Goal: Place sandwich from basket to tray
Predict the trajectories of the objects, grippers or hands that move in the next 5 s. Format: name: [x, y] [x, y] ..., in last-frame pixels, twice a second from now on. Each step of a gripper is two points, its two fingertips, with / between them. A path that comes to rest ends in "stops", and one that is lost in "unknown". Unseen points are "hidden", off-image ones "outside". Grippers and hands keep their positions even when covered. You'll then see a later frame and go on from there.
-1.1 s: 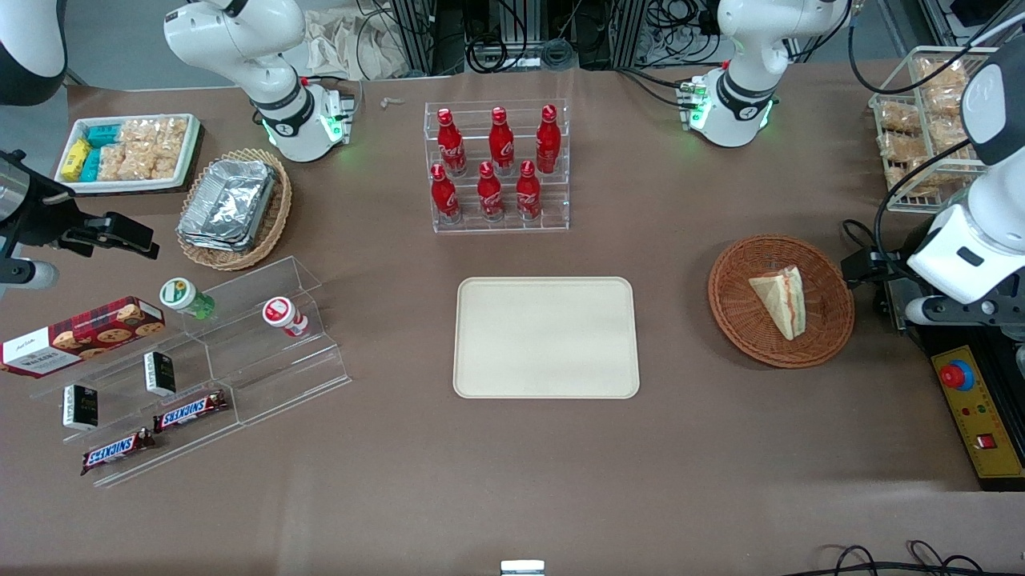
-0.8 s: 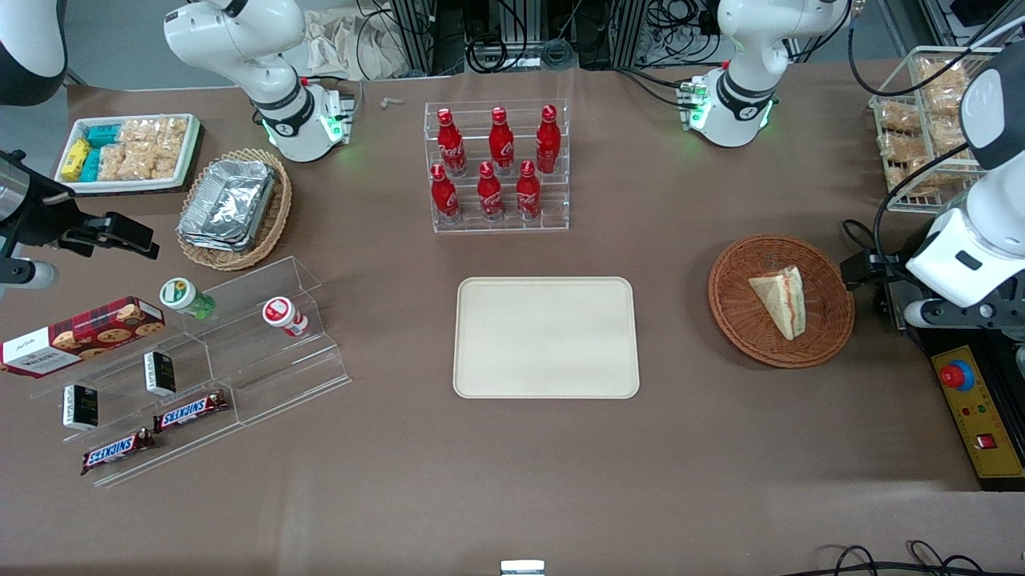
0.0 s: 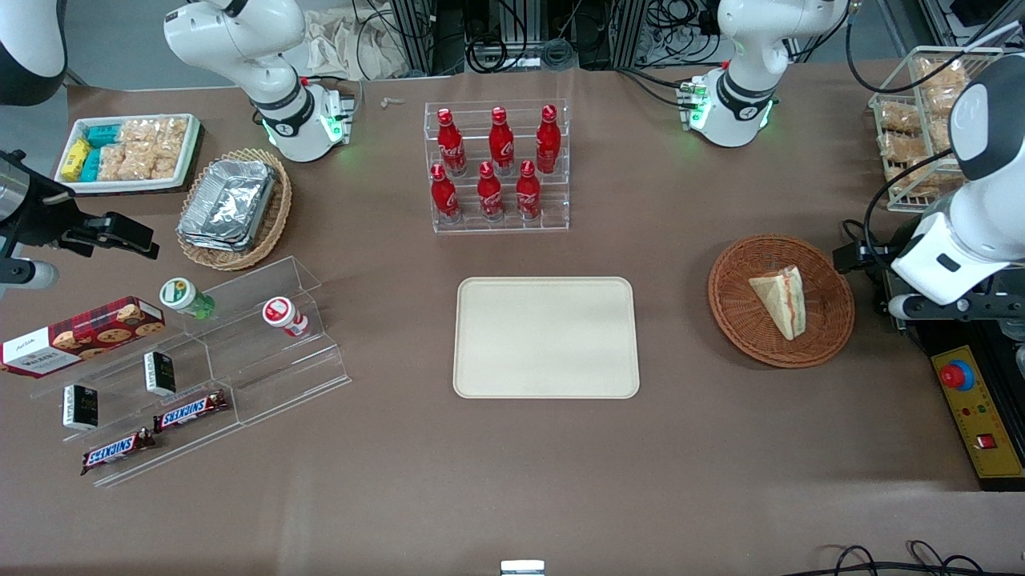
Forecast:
triangular sandwich: [782, 299] [782, 299] [782, 299] [782, 299] [782, 299] [782, 299] [782, 299] [786, 299] [776, 293] [729, 292] [679, 293]
gripper: [842, 270]/[905, 268] [823, 270]/[879, 264] [792, 283]/[839, 272] [776, 290]/[819, 275] [773, 295]/[813, 278] [773, 296]/[811, 279] [772, 296]/[797, 283] [778, 295]/[794, 287] [788, 283]/[801, 275] [730, 276]/[746, 271] [652, 283]/[669, 280]

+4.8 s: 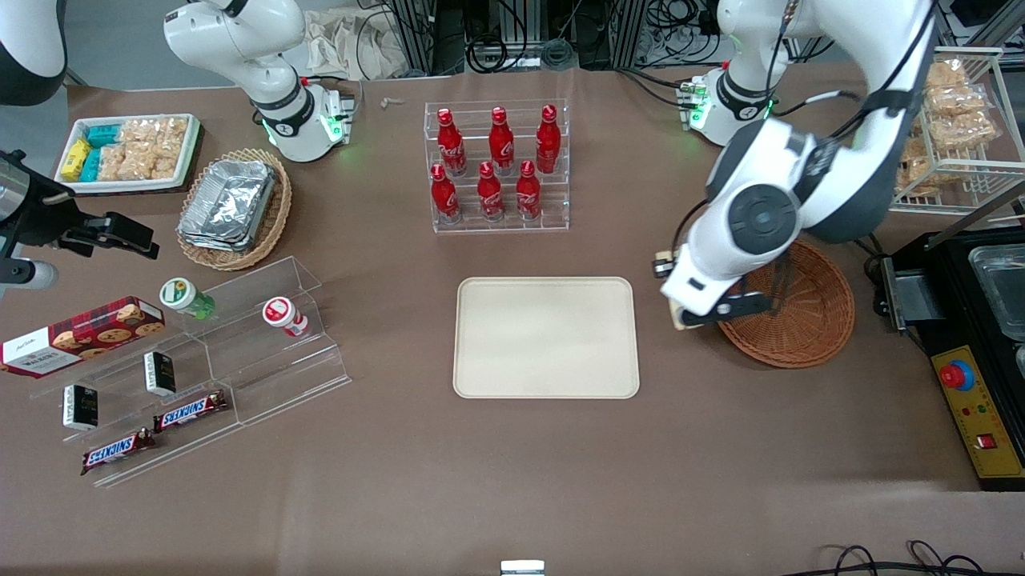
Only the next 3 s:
triangular sandwich: [679, 293] hidden hidden hidden [618, 333] stops
gripper: [677, 275]/[693, 271] [624, 307]/[644, 303] [606, 315]/[625, 312] [602, 324]/[638, 317] [638, 322]/[684, 309] [748, 318]/[803, 305] [826, 299]/[887, 291]

